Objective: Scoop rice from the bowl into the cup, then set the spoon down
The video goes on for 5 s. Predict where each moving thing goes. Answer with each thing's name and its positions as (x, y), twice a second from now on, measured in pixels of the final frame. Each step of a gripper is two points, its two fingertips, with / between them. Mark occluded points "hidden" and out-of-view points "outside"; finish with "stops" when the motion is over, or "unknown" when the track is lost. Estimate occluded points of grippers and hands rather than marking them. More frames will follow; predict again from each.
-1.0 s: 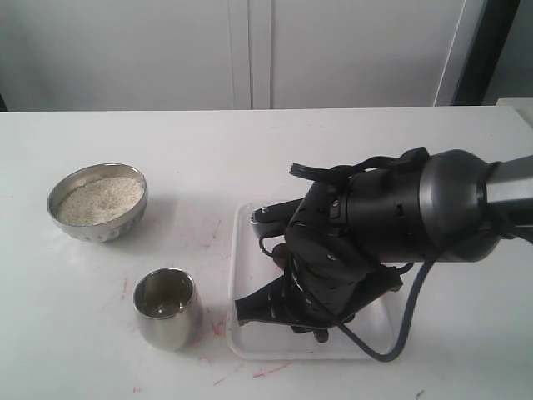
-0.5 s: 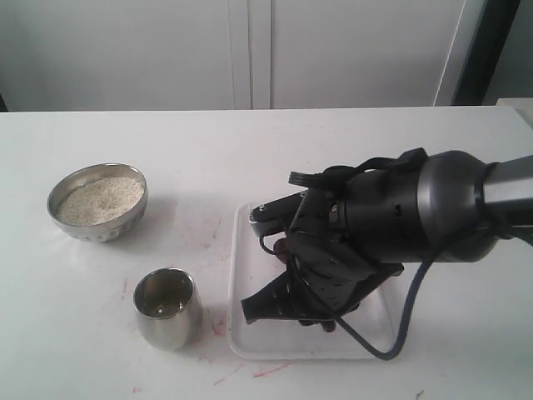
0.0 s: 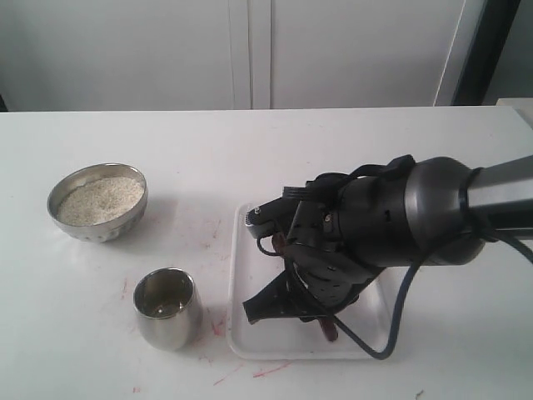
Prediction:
robot's right gripper: (308, 304)/(325, 298) (306, 296)/(328, 285) (284, 208)/(284, 208) (318, 113)/(318, 113) (377, 164)/(377, 164) (442, 257)/(442, 257) (471, 318)/(471, 318) (479, 331)/(479, 331) (487, 316)/(487, 316) outside outside

